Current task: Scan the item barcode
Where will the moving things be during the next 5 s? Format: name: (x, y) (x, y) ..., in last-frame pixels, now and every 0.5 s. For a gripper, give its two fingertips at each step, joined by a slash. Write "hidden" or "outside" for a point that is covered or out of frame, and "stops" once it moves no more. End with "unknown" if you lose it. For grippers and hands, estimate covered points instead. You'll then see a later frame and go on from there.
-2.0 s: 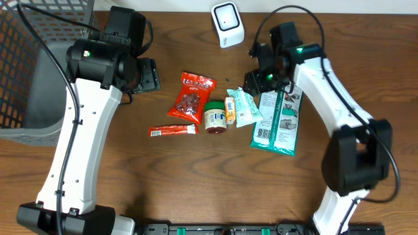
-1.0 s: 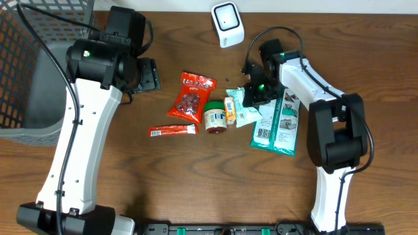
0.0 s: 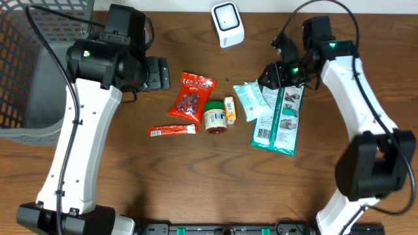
small mint-green wipes packet: (252, 101) (249, 101) (245, 102) (240, 103) (250, 93) (251, 82) (239, 70) (228, 63) (223, 62) (221, 59) (214, 57)
robot's left gripper: (132, 79)/(166, 76) (133, 79)/(167, 77) (134, 79)/(167, 76) (133, 79)/(167, 76) (135, 77)/(169, 74) (177, 59)/(206, 63) (201, 51)/(221, 58) (219, 52)/(235, 61) (222, 51)/(225, 52) (217, 47)/(219, 48) (214, 48)/(216, 48)
robot's right gripper: (259, 81)/(272, 79) (252, 98)/(262, 97) (243, 99)/(250, 98) (239, 99)/(244, 99) (243, 98)/(243, 98) (256, 74)/(256, 74) (237, 68)/(237, 68) (232, 55)/(232, 55) (227, 57)/(227, 56) (239, 54)/(235, 50) (229, 62)/(225, 58)

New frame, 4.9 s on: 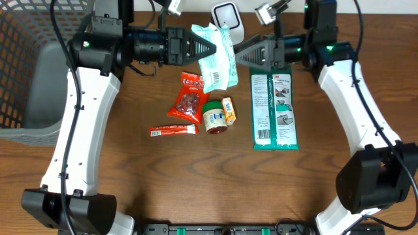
small mint-green wipes packet: (216, 57) (210, 55) (200, 56) (210, 63) (210, 63) (210, 63) (208, 61) (218, 60) hidden hidden hidden
robot's left gripper: (214, 47)/(215, 47) (206, 45)/(207, 45) (196, 47)/(196, 46) (207, 53)/(208, 52) (208, 53)/(208, 53) (208, 53)/(208, 53) (203, 51)/(209, 49) (167, 31)/(179, 29) (118, 30)/(137, 22) (106, 41)/(130, 31) (105, 41)/(129, 31)
robot's right gripper: (234, 59)/(230, 55) (227, 64)/(223, 60) (234, 65)/(228, 54) (226, 73)/(219, 62) (219, 74)/(215, 67) (217, 72)/(215, 69) (213, 68)/(213, 68) (219, 66)/(219, 66) (258, 25)/(258, 25) outside (228, 1)/(228, 1)

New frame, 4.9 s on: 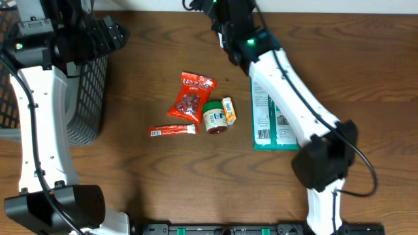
small mint-green wipes packet: hidden hidden (213, 9) (214, 14) (217, 8) (220, 8) hidden (282, 29) (309, 61) (341, 101) (345, 104)
robot's right gripper: (231, 1)/(231, 1) outside (218, 15)/(218, 15) (220, 20)/(220, 20) (225, 9)/(225, 9) (224, 15)/(224, 15) (224, 13)/(224, 13) (262, 14)/(262, 14) (318, 66)/(318, 66) (344, 103)/(348, 104) (345, 97)/(364, 107)

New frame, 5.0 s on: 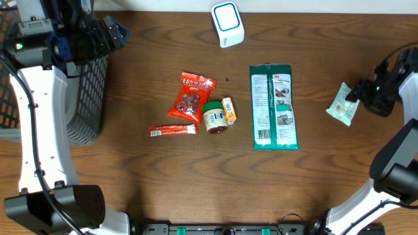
robot's left gripper: (105, 41)/(129, 31) (105, 41)/(129, 31) (105, 41)/(129, 31) (105, 41)/(129, 31) (105, 41)/(129, 31) (147, 63)/(170, 55) (235, 84)/(236, 84) (254, 100)/(255, 101) (255, 109)/(256, 109) stops
robot's right gripper: (345, 97)/(364, 107) (287, 96)/(308, 100) (254, 107)/(275, 105) (262, 102)/(290, 99) (273, 108)/(298, 109) (269, 109)/(293, 110) (278, 106)/(297, 109) (286, 105)/(299, 108) (285, 108)/(298, 110) (280, 113)/(290, 116) (276, 119)/(281, 120)

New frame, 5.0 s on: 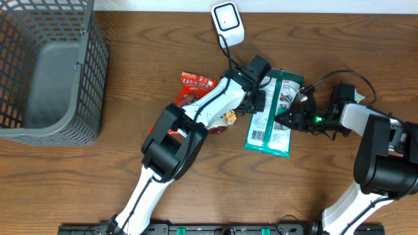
large green and white 3M package: (274, 112) (274, 112) (274, 111) (274, 111) (274, 111) (274, 111) (293, 79) hidden hidden hidden (209, 10)
robot's left gripper: (256, 110)/(257, 110) (256, 110)/(257, 110) (256, 110)/(258, 110) (230, 73)/(245, 75) (130, 57)/(157, 50) (103, 64)/(134, 53) stops
robot's right gripper: (276, 119)/(281, 120) (273, 118)/(278, 119) (272, 120)/(272, 120) (272, 120)/(272, 120) (272, 119)/(272, 119) (272, 119)/(272, 119) (295, 83)/(295, 83) (284, 30)/(284, 30) (229, 13)/(229, 13) outside (207, 19)/(207, 19)

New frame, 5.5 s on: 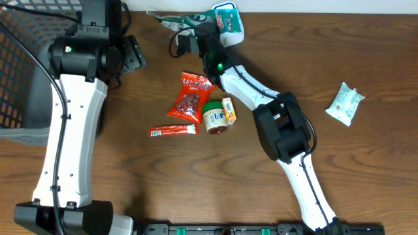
small mint-green wipes packet: (345, 104) (345, 104) (345, 104) (345, 104) (345, 104) hidden hidden (362, 112) (362, 112) (365, 111) (369, 110)
large green and white 3M package: (199, 21) (208, 17) (225, 18) (271, 46) (302, 86) (324, 107) (342, 117) (332, 111) (325, 115) (330, 118) (337, 120)
robot's right gripper: (206, 27)/(206, 27) (208, 24)/(208, 24) (211, 3)/(211, 3) (269, 61)/(269, 61) (298, 96)/(298, 96) (322, 117)/(322, 117) (344, 129)/(344, 129) (329, 118)/(331, 119) (324, 117)/(348, 122) (296, 107)/(300, 108) (300, 119)/(302, 119)

